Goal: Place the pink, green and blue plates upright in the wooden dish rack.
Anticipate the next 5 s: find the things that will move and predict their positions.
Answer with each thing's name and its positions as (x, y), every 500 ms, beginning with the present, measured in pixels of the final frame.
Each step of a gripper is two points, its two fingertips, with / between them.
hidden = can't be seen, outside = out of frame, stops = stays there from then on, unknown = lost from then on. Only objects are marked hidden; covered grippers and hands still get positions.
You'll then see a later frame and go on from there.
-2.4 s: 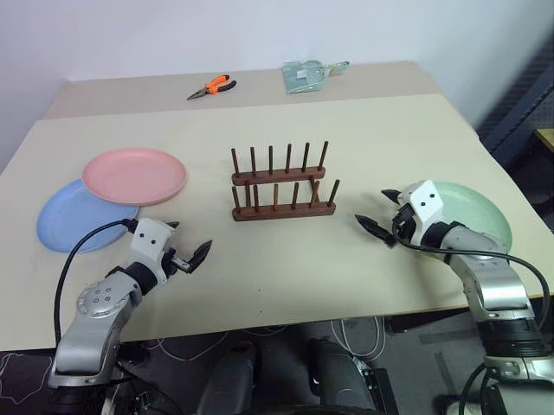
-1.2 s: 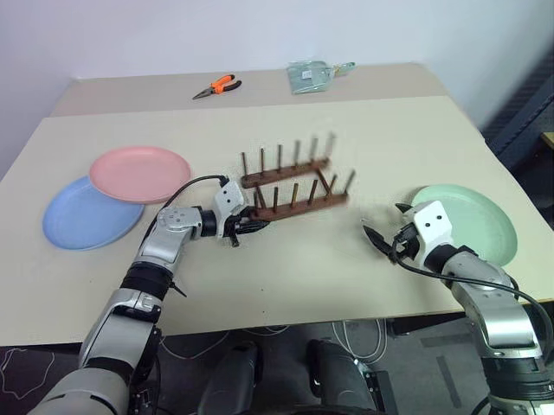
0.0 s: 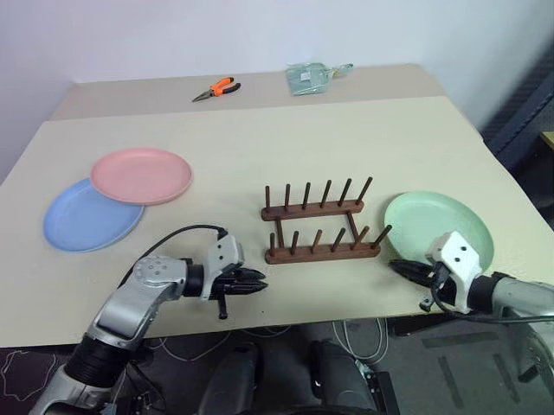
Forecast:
wooden dish rack: (323, 225) (321, 213) (312, 185) (306, 176) stops
pink plate: (140, 176) (140, 176) (140, 176) (140, 176) (140, 176) (148, 162) (231, 110) (290, 85) (357, 67) (352, 103) (359, 122)
left gripper: (266, 276)/(268, 285) (290, 258)/(293, 265) (272, 219)/(277, 225) (216, 203)/(221, 208) (131, 189)/(137, 193) (106, 176)/(113, 179) (180, 115)/(185, 116) (237, 80)/(241, 81) (142, 80)/(180, 73) (238, 221)/(257, 242) (271, 228)/(290, 254)
right gripper: (389, 264)/(391, 260) (360, 247)/(364, 243) (352, 215)/(355, 212) (334, 214)/(341, 204) (309, 225)/(321, 204) (302, 221)/(320, 188) (292, 185)/(307, 143) (299, 153)/(297, 139) (342, 125)/(347, 121) (349, 131)/(357, 129) (355, 137)/(363, 135)

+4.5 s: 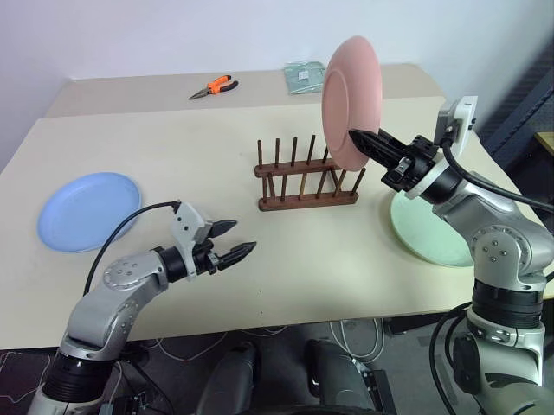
pink plate: (352, 103) (359, 122) (357, 144) stops
green plate: (442, 225) (442, 225) (442, 225) (448, 225) (467, 174) (394, 142) (321, 111) (311, 132) (313, 146) stops
blue plate: (91, 212) (91, 212) (91, 212) (91, 212) (91, 212) (91, 212) (91, 212) (91, 212) (91, 212) (91, 210) (132, 123)
left gripper: (238, 221)/(257, 242) (271, 228)/(290, 254) (280, 219)/(299, 246) (277, 212)/(296, 238) (275, 210)/(294, 236) (257, 203)/(277, 227) (238, 196)/(260, 218) (235, 196)/(262, 221) (127, 178)/(163, 179) (74, 222)/(87, 224) (83, 147)/(88, 149)
right gripper: (349, 131)/(357, 129) (355, 137)/(363, 135) (374, 132)/(401, 116) (382, 233)/(403, 215) (426, 188)/(433, 180) (373, 139)/(380, 134) (320, 90)/(327, 89) (312, 77)/(331, 82) (270, 120)/(298, 84) (235, 167)/(256, 112) (230, 184)/(241, 126)

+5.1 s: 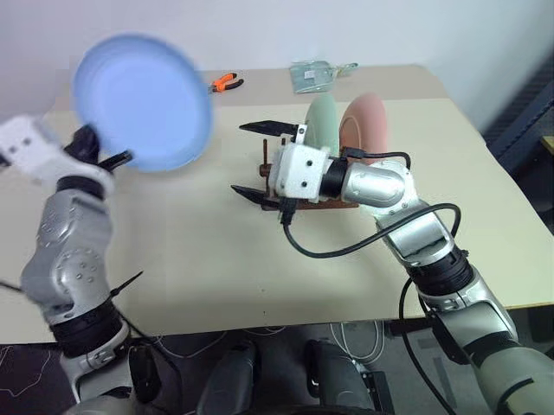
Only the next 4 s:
blue plate: (142, 102) (232, 87) (225, 87) (261, 40) (264, 82) (266, 124) (268, 148) stops
left gripper: (87, 125)/(91, 126) (169, 99)/(173, 99) (104, 67)/(126, 46) (145, 195)/(175, 200) (173, 201)/(200, 209) (201, 208)/(226, 219) (214, 212)/(238, 224) (200, 207)/(224, 218) (188, 219)/(210, 230)
right gripper: (230, 186)/(239, 127) (232, 174)/(228, 147) (234, 164)/(229, 156) (240, 53)/(262, 45) (246, 71)/(263, 67) (252, 89)/(264, 88) (249, 74)/(274, 76) (427, 42)/(463, 31) (385, 200)/(406, 184)

